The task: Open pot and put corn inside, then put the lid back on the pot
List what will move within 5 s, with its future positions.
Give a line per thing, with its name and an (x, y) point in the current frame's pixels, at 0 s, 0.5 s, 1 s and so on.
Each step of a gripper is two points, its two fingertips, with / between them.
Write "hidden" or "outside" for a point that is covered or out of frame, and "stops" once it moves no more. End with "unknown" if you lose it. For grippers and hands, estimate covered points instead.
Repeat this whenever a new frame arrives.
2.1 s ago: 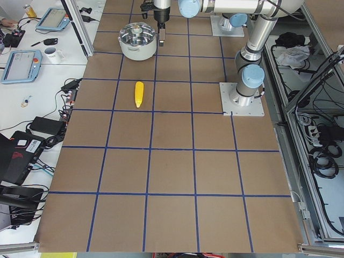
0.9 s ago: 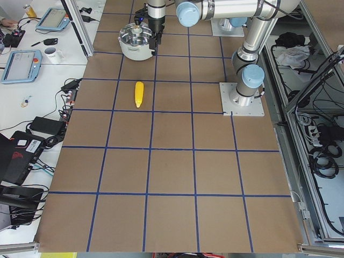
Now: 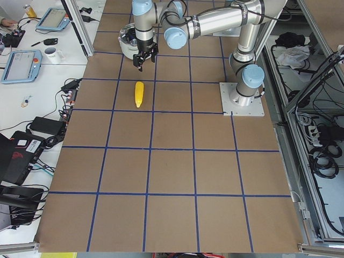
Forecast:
yellow corn cob: (139, 94) (139, 94) (139, 94) (139, 94) (139, 94) (139, 94) (138, 94) (136, 91) (134, 86) (133, 74) (133, 53)
glass pot lid: (137, 33) (137, 33) (137, 33) (137, 33) (137, 33) (137, 33) (137, 33) (137, 32) (137, 30) (144, 15) (150, 4)
robot's left gripper: (141, 72)/(152, 64) (137, 77)/(150, 70) (136, 87)/(150, 82) (131, 94)/(146, 91) (130, 95)/(144, 94) (130, 95)/(144, 93) (132, 96)/(144, 94) (135, 96)/(141, 95) (131, 89)/(138, 88) (130, 79)/(136, 79) (129, 53)/(135, 53)
robot's right gripper: outside (140, 11)/(143, 3) (137, 25)/(139, 17) (135, 30)/(137, 22) (135, 31)/(137, 24) (135, 31)/(136, 25) (135, 31)/(137, 26) (135, 32)/(136, 27) (135, 29)/(136, 24) (142, 11)/(142, 7) outside

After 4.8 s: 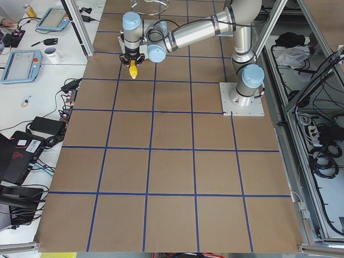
yellow corn cob: (133, 66) (134, 38) (136, 35) (138, 32) (136, 36) (134, 41) stops
glass pot lid: (150, 4) hidden hidden hidden hidden hidden hidden hidden hidden (138, 13) (136, 24)
robot's left gripper: (130, 66)/(136, 66) (129, 40)/(134, 41) (133, 30)/(138, 31) (135, 32)/(139, 33) (134, 33)/(139, 34) (130, 28)/(142, 30) (129, 28)/(143, 27) (131, 40)/(143, 33) (143, 49)/(148, 39) (153, 52)/(155, 42) (157, 54)/(158, 43)
robot's right gripper: outside outside outside outside outside outside outside outside outside (139, 5)/(139, 1) (135, 23)/(136, 19)

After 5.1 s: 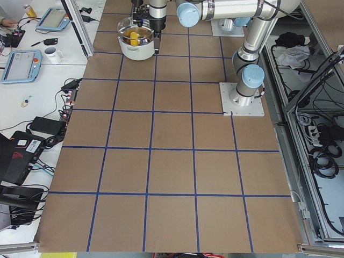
robot's right gripper: (134, 25)/(135, 21) (135, 28)/(135, 24) (135, 29)/(136, 25) (136, 30)/(137, 26) (136, 30)/(137, 26) (136, 31)/(138, 27) (136, 31)/(137, 27) (135, 31)/(136, 27) (136, 32)/(137, 27) (136, 32)/(137, 27) (137, 25)/(139, 17)

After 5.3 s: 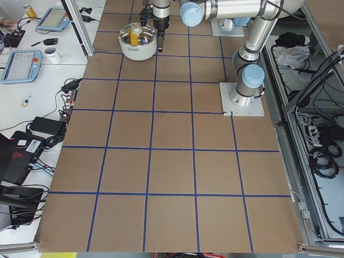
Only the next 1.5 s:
robot's right gripper: (143, 13)/(145, 6) outside outside outside

